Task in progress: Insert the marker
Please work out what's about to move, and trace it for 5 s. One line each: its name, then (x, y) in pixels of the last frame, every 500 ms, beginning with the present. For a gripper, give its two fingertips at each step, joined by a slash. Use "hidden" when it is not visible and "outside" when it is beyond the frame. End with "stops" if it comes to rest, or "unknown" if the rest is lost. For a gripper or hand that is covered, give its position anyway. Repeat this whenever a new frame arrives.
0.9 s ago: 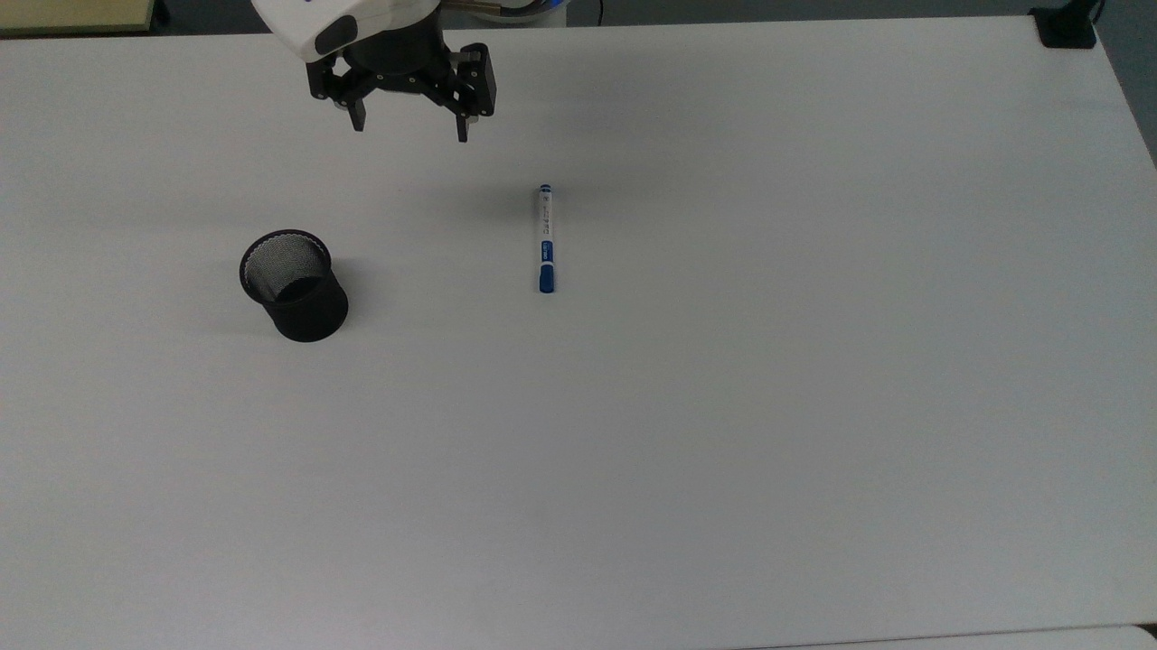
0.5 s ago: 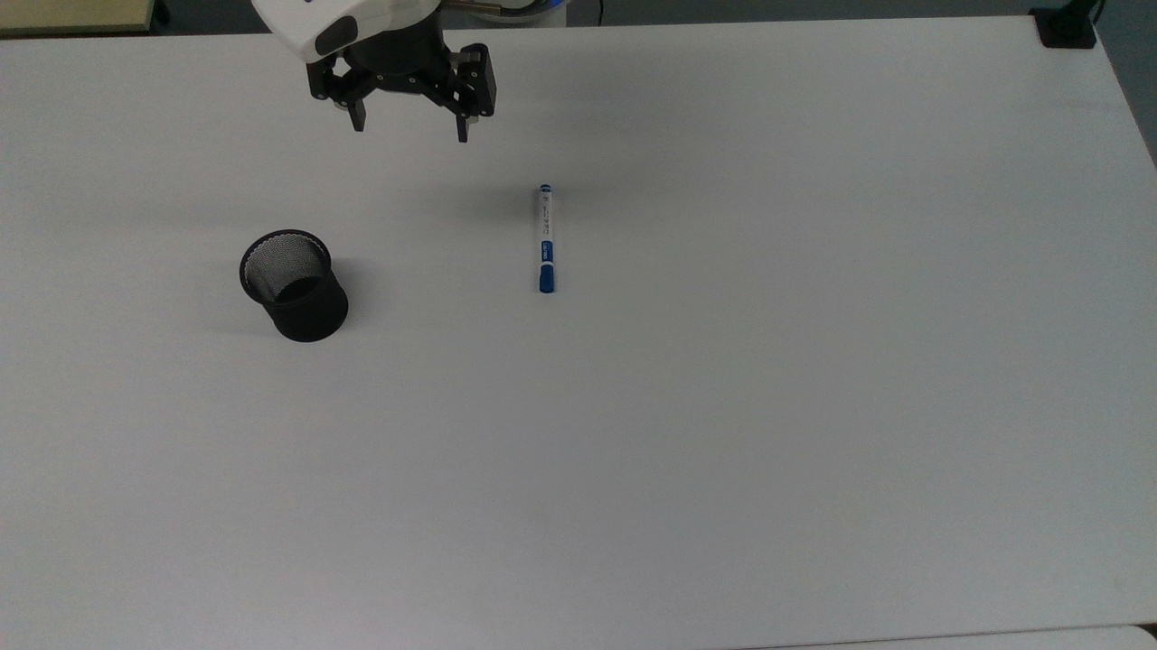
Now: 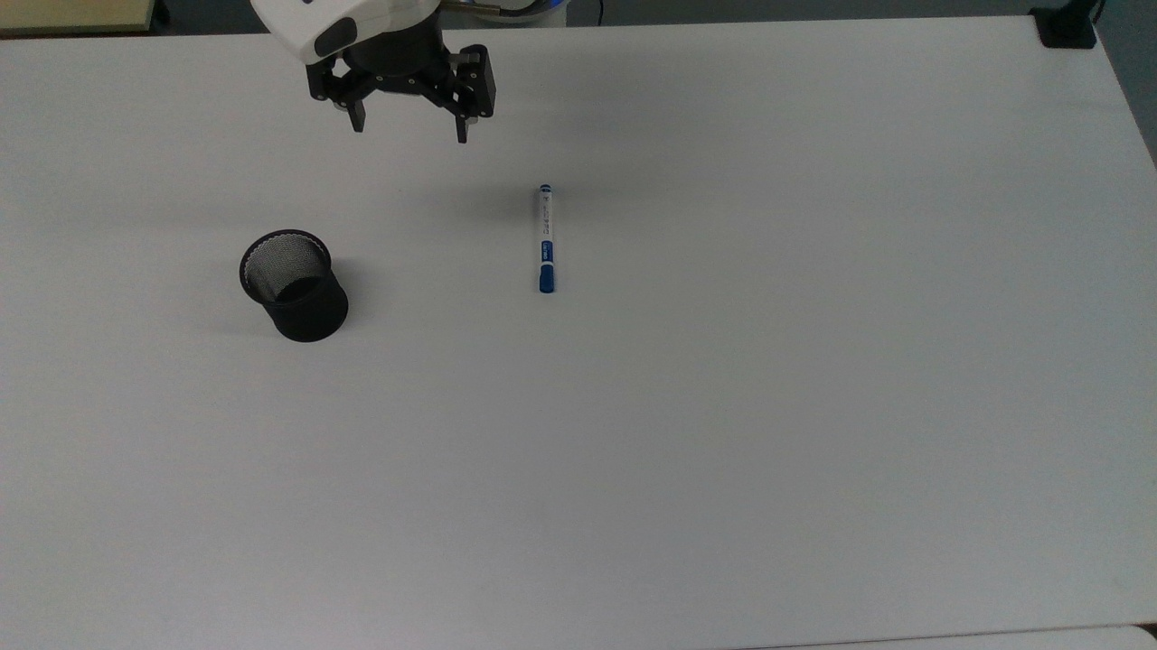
blue and white marker: (546, 238) (546, 238) (546, 238) (546, 238) (546, 238) (546, 238) (546, 238) (546, 238) (545, 242) (476, 240) (352, 252)
gripper: (363, 126)/(457, 135) (366, 132)/(459, 141) (382, 145)/(474, 152) (423, 193)/(511, 195) (484, 260)/(562, 262) (520, 274)/(573, 275) (527, 287)/(575, 287) (541, 288)/(561, 288) (543, 289)/(559, 289) (464, 290)/(483, 292) (322, 286)/(343, 291)

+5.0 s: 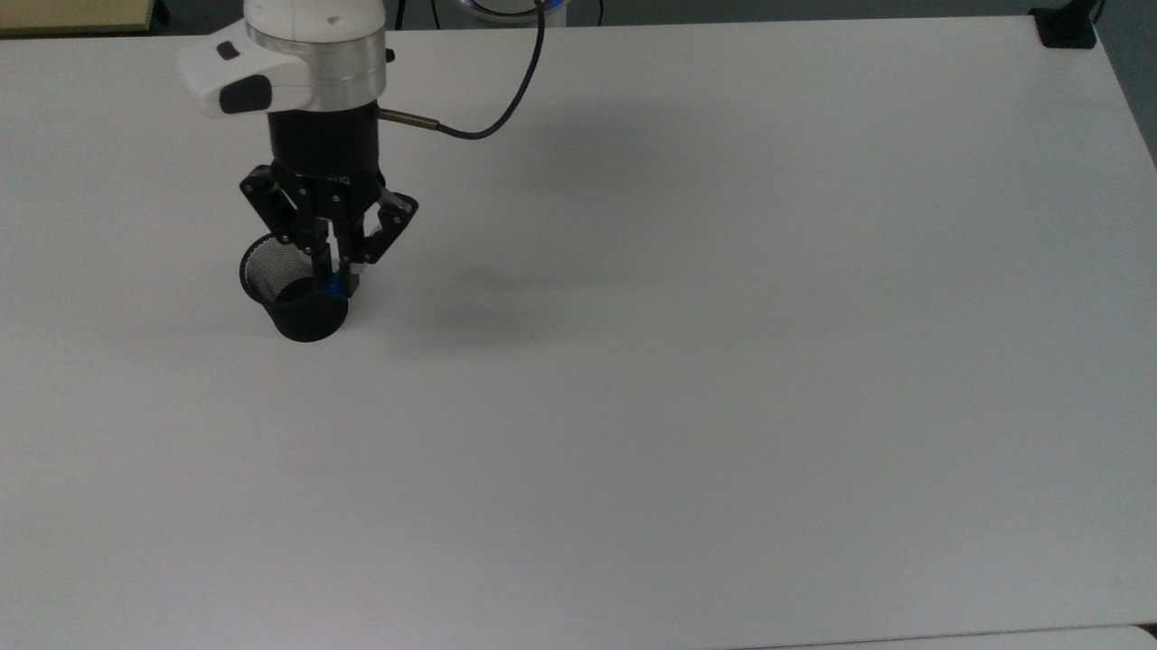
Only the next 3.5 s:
blue and white marker: (356, 251) (269, 275) (268, 280) (276, 283) stops
gripper: (328, 285)/(348, 290) (220, 296)/(240, 302) (212, 302)/(231, 309) (229, 308)/(249, 315) (202, 290)/(275, 315) (299, 228)/(389, 249) (391, 141)/(486, 154) (360, 120)/(455, 128)

